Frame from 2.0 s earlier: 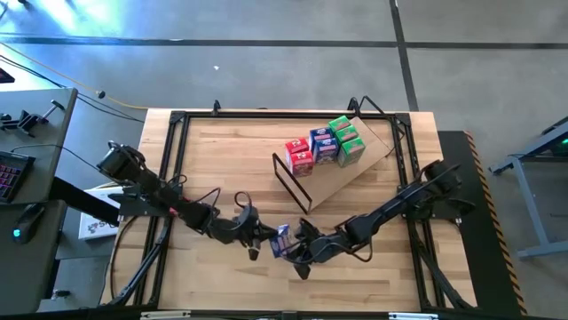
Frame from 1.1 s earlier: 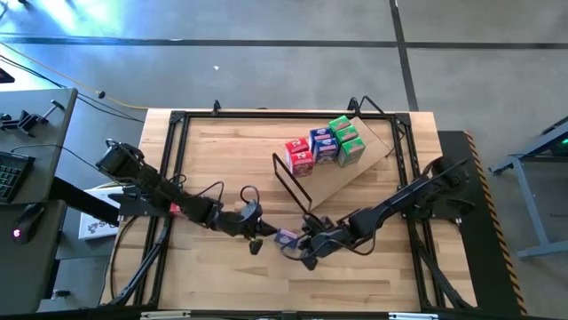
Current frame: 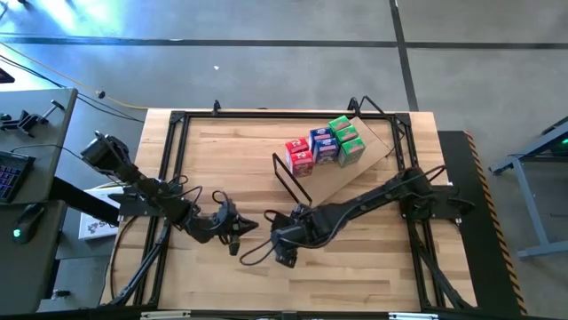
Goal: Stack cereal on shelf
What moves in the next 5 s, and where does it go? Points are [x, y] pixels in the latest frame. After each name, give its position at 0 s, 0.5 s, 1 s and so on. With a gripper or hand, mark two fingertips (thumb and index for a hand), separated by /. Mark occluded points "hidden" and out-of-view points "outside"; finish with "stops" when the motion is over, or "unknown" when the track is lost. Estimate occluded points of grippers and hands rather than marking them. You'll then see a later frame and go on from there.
blue cereal box: hidden hidden hidden hidden hidden [327, 203] hidden hidden hidden hidden [332, 164]
robot's left gripper: [258, 226]/[258, 226] [258, 227]/[258, 227] [257, 228]/[257, 228] [256, 230]/[256, 230] [256, 234]/[256, 234] stops
robot's right gripper: [280, 246]/[288, 227] [284, 243]/[291, 227] [286, 243]/[291, 231] [285, 249]/[288, 238] [316, 256]/[315, 243] [343, 201]/[341, 189] [336, 180]/[333, 170] [335, 171]/[333, 160] [333, 172]/[331, 158] [333, 170]/[332, 155] [342, 171]/[343, 159]

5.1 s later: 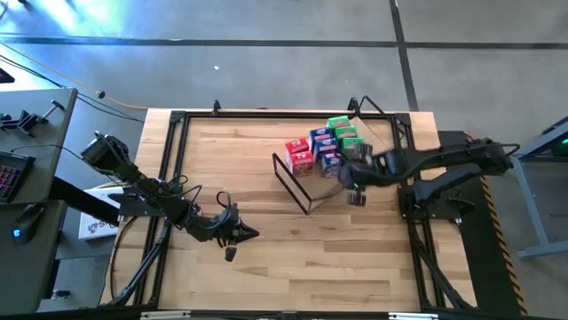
red cereal box: [183, 210] hidden hidden hidden hidden hidden [183, 215] [183, 235] [184, 231] hidden hidden
robot's left gripper: [259, 235]/[259, 235] [261, 233]/[261, 233] [261, 233]/[261, 233] [262, 236]/[262, 236] [220, 233]/[220, 240] [195, 205]/[197, 221] [193, 195]/[192, 211] [198, 219]/[199, 233] [190, 250]/[191, 253] [180, 237]/[181, 238] [220, 249]/[220, 251]
robot's right gripper: [344, 176]/[345, 168] [335, 181]/[335, 180] [336, 172]/[336, 172] [333, 172]/[333, 171] [332, 190]/[332, 190] [332, 195]/[332, 195] [332, 195]/[332, 195] [332, 199]/[332, 199] [338, 211]/[338, 211] [338, 213]/[338, 213] [338, 216]/[338, 215]

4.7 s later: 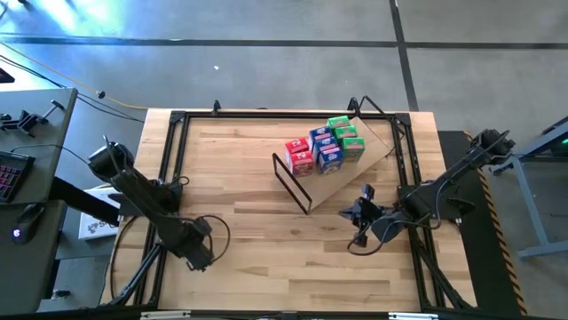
red cereal box: hidden hidden [224, 241] [257, 258] [270, 262] [270, 263] [271, 266] [271, 269] [276, 264] [277, 270] [280, 266]
robot's left gripper: [187, 244]/[187, 245] [239, 250]/[240, 251] [204, 228]/[204, 229] [250, 245]/[250, 246] [244, 260]/[244, 261] [253, 252]/[253, 252] [260, 247]/[260, 247] [246, 274]/[246, 274] [260, 263]/[260, 263] [259, 269]/[259, 269] [265, 261]/[265, 261]
robot's right gripper: [338, 213]/[338, 213] [337, 217]/[337, 217] [338, 221]/[338, 220] [337, 222]/[337, 222] [310, 242]/[310, 239] [282, 245]/[282, 245] [272, 243]/[272, 243] [274, 245]/[274, 245] [274, 246]/[274, 246] stops

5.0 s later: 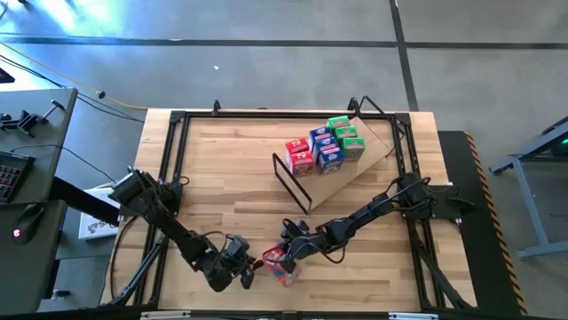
red cereal box: [280, 266] [280, 255] [276, 247] [272, 242] [265, 248] [266, 251] [267, 253] [266, 257] [265, 260] hidden hidden
robot's left gripper: [265, 261]/[265, 261] [264, 251]/[264, 251] [264, 242]/[264, 242] [264, 238]/[264, 239] [270, 245]/[270, 245] [262, 255]/[262, 256] [261, 260]/[261, 262] [257, 267]/[256, 275] [238, 271]/[239, 274] [243, 265]/[244, 271] [243, 264]/[244, 271]
robot's right gripper: [276, 250]/[276, 250] [273, 241]/[273, 241] [270, 231]/[270, 231] [271, 226]/[271, 226] [272, 231]/[272, 228] [273, 240]/[274, 233] [275, 246]/[277, 235] [282, 250]/[285, 233] [269, 259]/[267, 237] [270, 269]/[265, 246] [268, 275]/[262, 253]

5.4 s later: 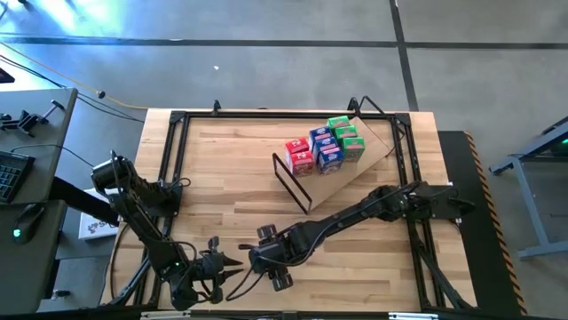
robot's left gripper: [243, 265]/[243, 270] [243, 264]/[243, 264] [253, 256]/[253, 256] [262, 253]/[262, 253] [259, 236]/[259, 236] [260, 230]/[260, 230] [260, 230]/[260, 230] [260, 230]/[260, 230] [260, 231]/[260, 231] [263, 225]/[263, 225] [265, 217]/[265, 217]
robot's right gripper: [266, 269]/[263, 256] [267, 270]/[264, 260] [283, 236]/[280, 224] [318, 174]/[316, 163] [321, 172]/[319, 162] [316, 181]/[314, 172] [311, 181]/[309, 171] [309, 182]/[307, 168] [327, 186]/[327, 176] [317, 186]/[317, 185] [313, 187]/[313, 186]

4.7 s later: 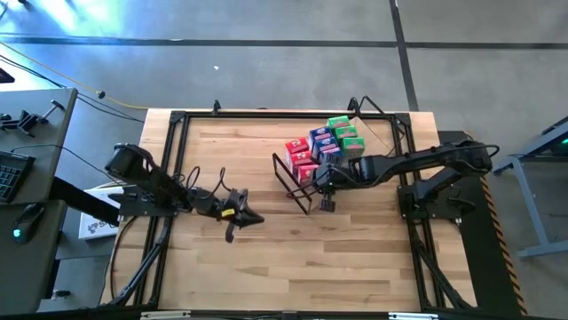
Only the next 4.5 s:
gloved human hand: outside outside outside outside outside outside outside outside [4, 218]/[18, 208] [12, 217]/[29, 206]
robot's left gripper: [265, 221]/[265, 221] [261, 209]/[261, 209] [252, 189]/[252, 189] [242, 178]/[242, 178] [231, 169]/[231, 169] [224, 167]/[224, 167] stops
robot's right gripper: [313, 185]/[313, 183] [320, 195]/[320, 195] [347, 191]/[347, 191] [363, 178]/[363, 178] [359, 171]/[359, 171] [365, 152]/[365, 152] stops

